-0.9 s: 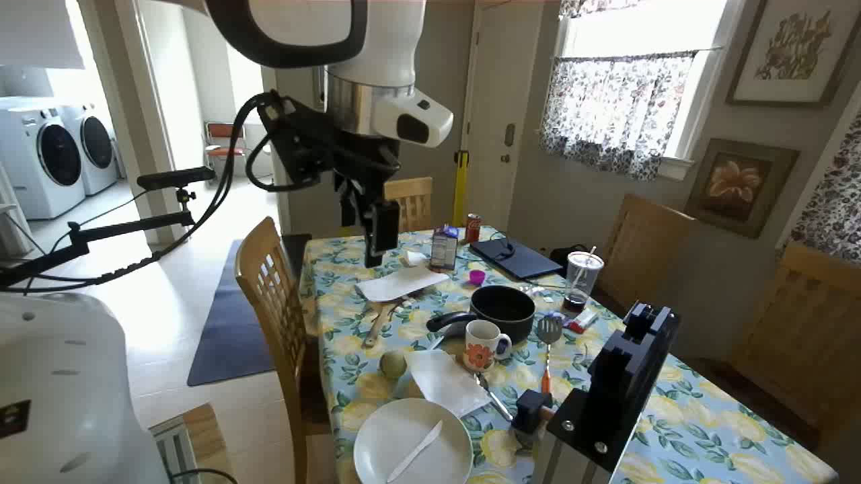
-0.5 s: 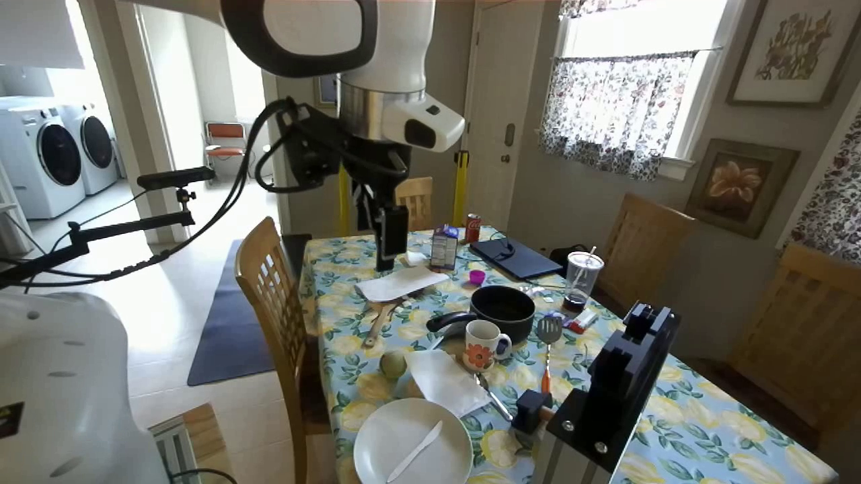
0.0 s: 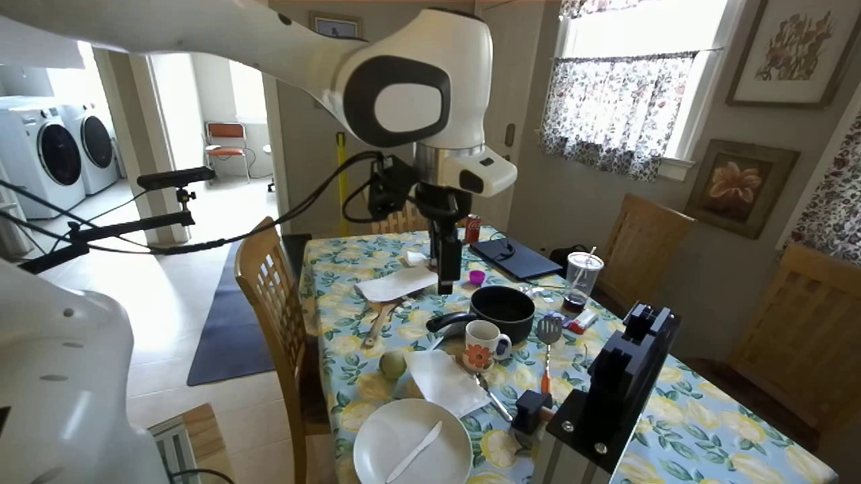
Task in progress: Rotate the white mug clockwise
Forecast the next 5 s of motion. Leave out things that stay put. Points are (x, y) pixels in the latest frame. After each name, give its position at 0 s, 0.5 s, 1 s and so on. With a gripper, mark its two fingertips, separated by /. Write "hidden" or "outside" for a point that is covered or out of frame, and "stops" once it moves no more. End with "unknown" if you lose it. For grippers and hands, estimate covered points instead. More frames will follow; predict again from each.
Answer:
gripper: (446, 292)/(439, 259) (487, 297)/(482, 269) (505, 304)/(504, 276) (498, 308)/(500, 281) (495, 318)/(497, 291) (502, 334)/(500, 306) (502, 340)/(499, 314) (503, 342)/(500, 317) (504, 347)/(501, 322) (508, 352)/(504, 326) (511, 354)/(506, 331)

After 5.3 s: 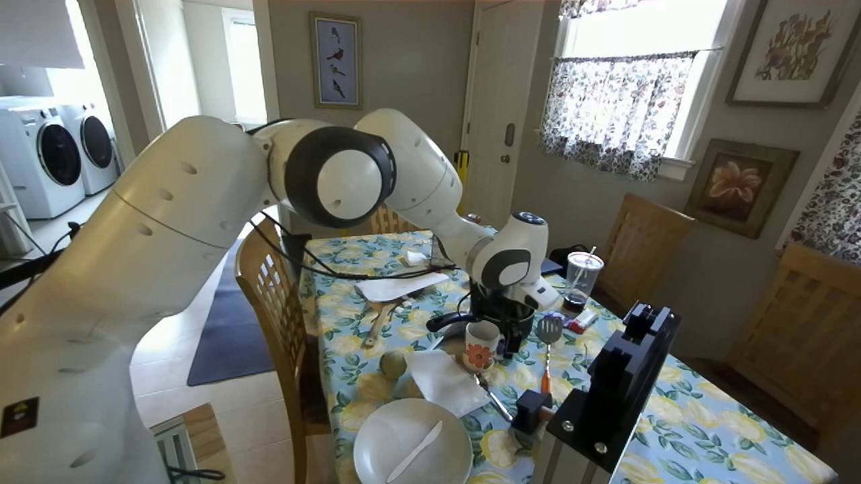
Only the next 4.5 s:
gripper: (508, 357)/(505, 338) (508, 357)/(506, 342) (508, 360)/(505, 343) (505, 361)/(504, 345) (501, 367)/(503, 351) (492, 372)/(497, 355) (479, 377)/(487, 360) (472, 382)/(485, 361) (489, 378)/(506, 350) (464, 333)/(470, 305)

